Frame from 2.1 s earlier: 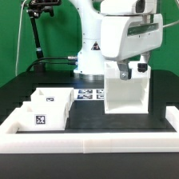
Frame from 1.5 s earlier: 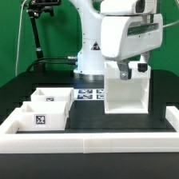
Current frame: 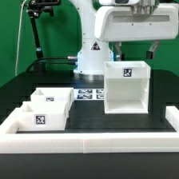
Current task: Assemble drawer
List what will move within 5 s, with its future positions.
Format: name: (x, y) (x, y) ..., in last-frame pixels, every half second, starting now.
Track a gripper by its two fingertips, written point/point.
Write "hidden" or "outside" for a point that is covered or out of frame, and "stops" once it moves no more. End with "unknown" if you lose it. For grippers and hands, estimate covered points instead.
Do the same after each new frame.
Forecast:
white drawer housing: (127, 88) (127, 88) (127, 88) (127, 88) (127, 88) (126, 88) (124, 88) (125, 89) (127, 96) (126, 102) (125, 101)
gripper: (124, 60)/(148, 59) (132, 65)/(155, 64) (133, 68)/(157, 67) (133, 69)/(157, 68) (131, 70)/(155, 69) (137, 71)/(150, 70) (143, 71)/(144, 70) (143, 71)/(144, 71) (147, 77)/(149, 77) (147, 81)/(148, 81) (147, 81)/(149, 81)

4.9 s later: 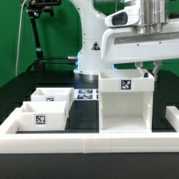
white drawer housing: (126, 102) (122, 101) (131, 99) (141, 98) (146, 98) (152, 103) (154, 106) (155, 107) (156, 108) stops
gripper: (148, 81)/(149, 81) (146, 83)/(148, 83) (150, 82)/(151, 82) (150, 83)/(151, 83) (152, 83)/(153, 83) (160, 88)/(161, 88) (163, 91)/(164, 91) (163, 91)/(164, 91) (166, 92)/(167, 93) (167, 95)/(168, 95) (163, 92)/(175, 97)

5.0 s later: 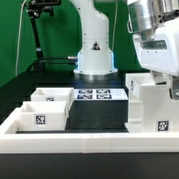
gripper: (163, 92)/(175, 97) (159, 85)/(177, 88) (143, 63)/(167, 60) (132, 64)/(158, 61) (115, 65)/(147, 62) (85, 69)/(116, 64) (84, 70)/(115, 65) (71, 78)/(101, 76) (61, 89)/(90, 88) (57, 93)/(86, 92) (48, 110)/(75, 109)

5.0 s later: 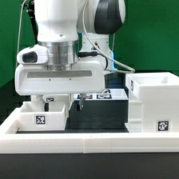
white drawer with knob: (43, 116) (43, 116) (43, 116) (44, 116) (45, 115) (51, 111) (57, 108) (68, 112) (79, 114) (92, 115) (99, 116)
gripper: (48, 110)/(75, 109) (51, 115)/(78, 115) (55, 116)/(74, 115) (64, 116)/(66, 116) (64, 116)/(65, 116) (71, 108)/(72, 108) (73, 107)/(75, 107) (77, 109)/(78, 109) (76, 110)/(77, 109) (74, 111)/(74, 110) (77, 112)/(77, 111)

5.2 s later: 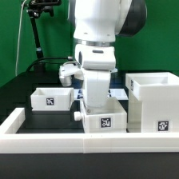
white drawer with knob: (103, 116) (107, 118) (109, 120) (114, 122) (115, 122) (116, 123) (118, 124) (118, 124) (119, 124) (121, 124) (123, 124)
gripper: (85, 112)/(85, 112) (92, 114)/(92, 113) (95, 115)/(94, 115) (99, 118)/(99, 118) (99, 119)/(98, 118) (103, 120)/(103, 119) (102, 120)/(102, 120) (108, 121)/(108, 121) (108, 121)/(109, 120) stops

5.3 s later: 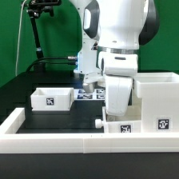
white drawer with knob: (124, 124) (125, 125) (125, 125) (125, 125) (125, 125) (125, 125) (125, 125) (125, 125) (131, 125) (146, 125) (156, 124)
gripper: (110, 121)/(110, 121) (110, 122)/(110, 120) (113, 110)/(111, 101) (93, 97)/(93, 90) (87, 101)/(86, 93) (66, 112)/(66, 103) (83, 121)/(80, 110) (87, 122)/(83, 111) (94, 124)/(90, 112) (109, 123)/(105, 111) (119, 122)/(115, 110)

